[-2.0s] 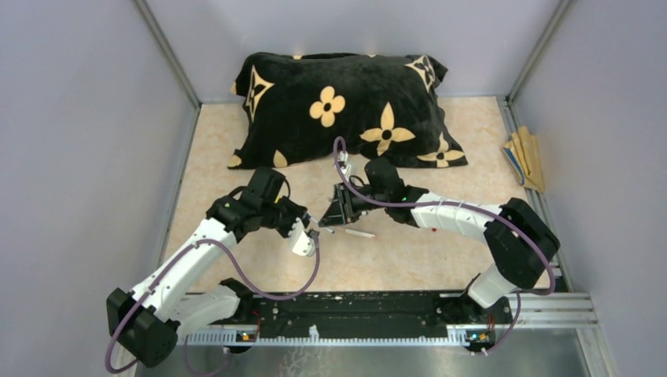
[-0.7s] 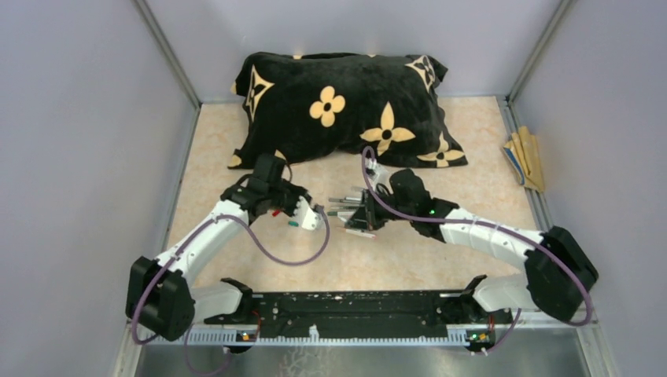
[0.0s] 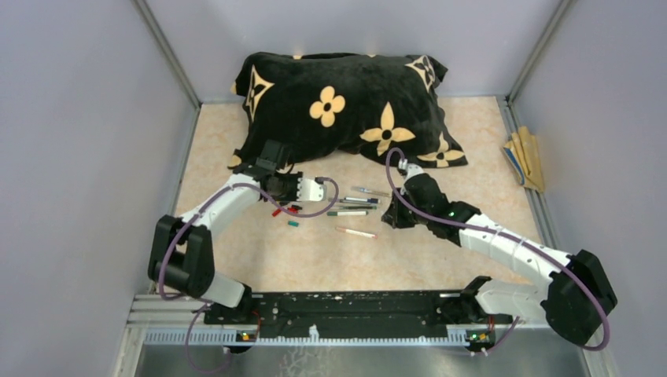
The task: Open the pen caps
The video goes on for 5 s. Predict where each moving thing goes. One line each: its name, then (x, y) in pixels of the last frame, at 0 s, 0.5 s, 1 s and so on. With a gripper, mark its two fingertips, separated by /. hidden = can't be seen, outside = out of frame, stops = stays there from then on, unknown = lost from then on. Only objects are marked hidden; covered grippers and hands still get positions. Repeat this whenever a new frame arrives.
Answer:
white marker with peach tip: (357, 232) (357, 232) (357, 232) (357, 232) (357, 232) (357, 232) hidden (354, 237) (346, 232) (330, 234) (322, 234)
peach pen cap: (341, 229) (341, 229) (341, 229) (341, 229) (341, 229) (341, 229) (341, 229) (341, 229) (332, 222) (315, 224) (308, 226)
robot's left gripper: (292, 192)/(292, 194) (296, 204)/(296, 206) (295, 187)/(297, 214) (285, 159)/(293, 187) (270, 153)/(281, 181) (244, 137)/(263, 162) (262, 163)/(276, 187) (263, 154)/(277, 182) (281, 192)/(282, 225) (305, 204)/(296, 228) (307, 216)/(300, 228)
robot's right gripper: (384, 217)/(385, 217) (413, 202)/(413, 202) (430, 207)/(430, 207) (430, 211)/(433, 212) (421, 201)/(428, 203) (362, 223)/(372, 217) (352, 238)/(358, 232) (356, 238)/(356, 237) (344, 232)/(345, 232) (322, 230)/(322, 230) (316, 231)/(316, 231)

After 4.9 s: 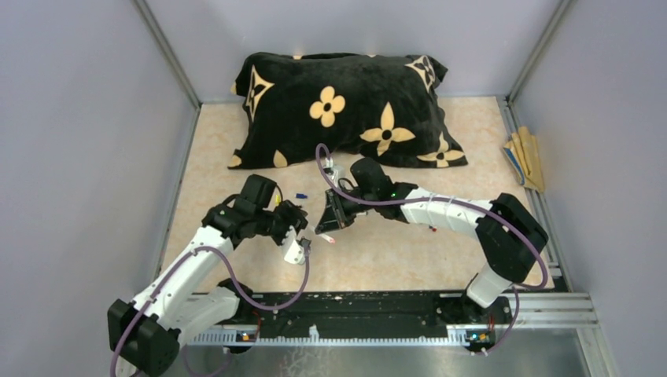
white marker with peach tip: (322, 234) (320, 232) (322, 231) (322, 233) (324, 236) (324, 233) (325, 228) (328, 227) (347, 233) hidden hidden
robot's left gripper: (307, 214)/(299, 229) (304, 220)/(304, 221) (304, 220)/(304, 220) (306, 210)/(299, 229) (306, 216)/(301, 226) (303, 221)/(302, 223) (303, 218)/(302, 220) (305, 214)/(304, 216) (279, 200)/(278, 203) (286, 212)/(286, 214) (290, 204)/(290, 221)
robot's right gripper: (316, 231)/(316, 231) (313, 231)/(315, 230) (308, 229)/(311, 228) (313, 233)/(313, 233) (314, 234)/(314, 234) (312, 232)/(314, 231) (310, 233)/(313, 232) (316, 230)/(316, 230) (342, 241)/(343, 241) (383, 214)/(384, 214) (418, 209)/(419, 210)

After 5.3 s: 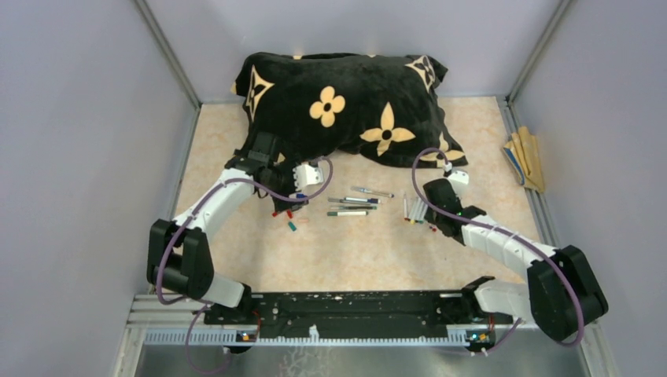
white marker with green tip: (350, 213) (350, 213) (350, 213) (350, 213) (351, 215) (352, 220) (355, 226) (351, 226) (335, 226) (326, 229) hidden
dark green pen cap: (331, 213) (331, 213) (331, 213) (331, 213) (332, 215) (334, 218) (338, 218) (335, 214) (318, 215) (312, 221) hidden
robot's left gripper: (292, 179)/(296, 207) (289, 175)/(295, 203) (288, 174)/(295, 202) (283, 173)/(293, 199) (263, 177)/(277, 200) (265, 179)/(279, 201) (268, 181)/(281, 204) (276, 186)/(283, 212) (302, 202)/(294, 234) (308, 211)/(301, 228) (305, 216)/(304, 219)
robot's right gripper: (433, 212)/(434, 212) (430, 211)/(435, 212) (420, 204)/(426, 205) (356, 203)/(362, 200) (339, 213)/(343, 210) (343, 219)/(347, 216) (352, 228)/(358, 223) (354, 231)/(354, 231) (331, 223)/(331, 223) (323, 227)/(323, 227) (317, 228)/(319, 226)

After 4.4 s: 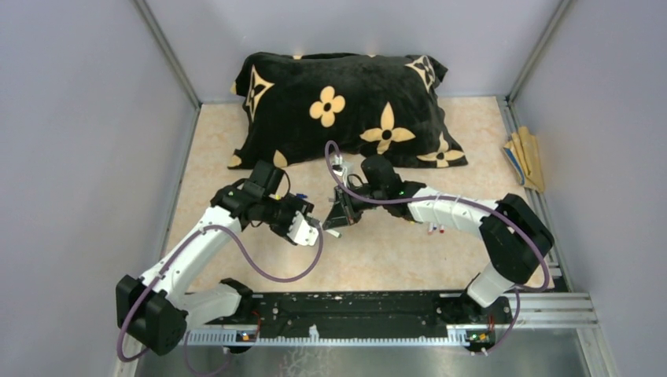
white marker with green tip: (326, 229) hidden hidden hidden (373, 226) hidden hidden (426, 218) stops
dark green pen cap: (312, 221) hidden hidden hidden hidden hidden (290, 220) stops
robot's left gripper: (309, 210)/(300, 229) (304, 217)/(303, 219) (304, 213)/(303, 216) (314, 205)/(313, 208) (284, 199)/(284, 202) (290, 213)/(290, 218) (289, 191)/(293, 218) (287, 174)/(294, 201) (282, 168)/(291, 195) (267, 164)/(281, 187) (266, 161)/(280, 184)
robot's right gripper: (323, 227)/(323, 227) (319, 227)/(320, 226) (312, 230)/(313, 229) (326, 225)/(327, 224) (361, 233)/(362, 232) (405, 206)/(407, 206) (426, 212)/(428, 213) (426, 212)/(431, 213) (415, 200)/(422, 201) (369, 185)/(375, 183) (362, 192)/(365, 190)

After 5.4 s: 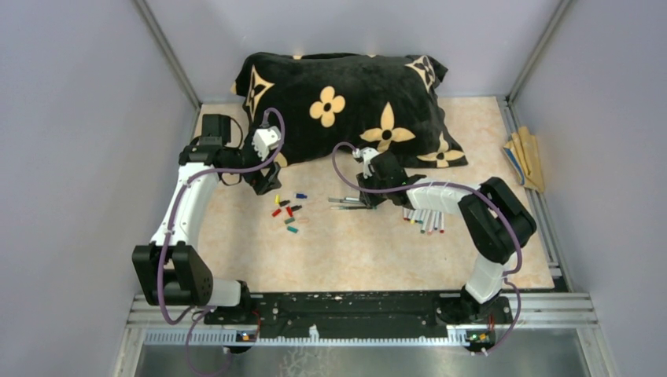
slim grey pen: (351, 202) (353, 201) (355, 199) (356, 199) (359, 199) (356, 199) (331, 200) (325, 205) (324, 210) (327, 213) (349, 213)
grey pen cap: (333, 199) (336, 196) (339, 192) (339, 192) (343, 190) (341, 191) (316, 190) (310, 195) (310, 201) hidden hidden
robot's left gripper: (266, 161)/(280, 185) (266, 162)/(280, 186) (266, 164)/(279, 188) (266, 166)/(279, 190) (268, 168)/(280, 192) (274, 174)/(281, 201) (299, 183)/(292, 214) (313, 189)/(304, 207) (306, 196)/(306, 196) (305, 195)/(305, 196) (289, 183)/(289, 184)
robot's right gripper: (360, 199)/(362, 198) (360, 202)/(362, 201) (354, 193)/(357, 192) (356, 202)/(359, 200) (354, 203)/(354, 203) (349, 200)/(349, 200) (330, 201)/(330, 201) (326, 207)/(326, 207) (319, 212)/(321, 211) (313, 215)/(313, 215) (343, 239)/(343, 239)

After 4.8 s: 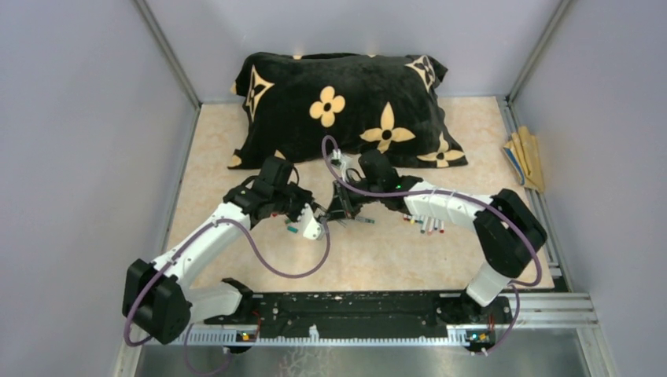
slim grey pen: (332, 217) (375, 208) hidden hidden hidden hidden hidden (395, 203) stops
slim dark green pen: (355, 218) (355, 218) (355, 218) (355, 218) (355, 218) (355, 218) (355, 218) (357, 220) (359, 223) (346, 223) (334, 224)
robot's left gripper: (308, 194)/(308, 195) (289, 186)/(289, 186) (295, 202)/(295, 205) (298, 189)/(298, 215) (297, 173)/(302, 201) (286, 169)/(295, 195) (273, 162)/(285, 187) (266, 152)/(281, 177) (270, 149)/(283, 176) (289, 176)/(292, 208) (304, 187)/(296, 217)
robot's right gripper: (324, 220)/(324, 220) (362, 224)/(362, 224) (405, 204)/(405, 204) (410, 204)/(412, 204) (407, 203)/(412, 204) (384, 201)/(390, 200) (351, 218)/(359, 213) (351, 219)/(354, 217) (357, 222)/(357, 222) (338, 216)/(338, 216) (328, 221)/(328, 221)

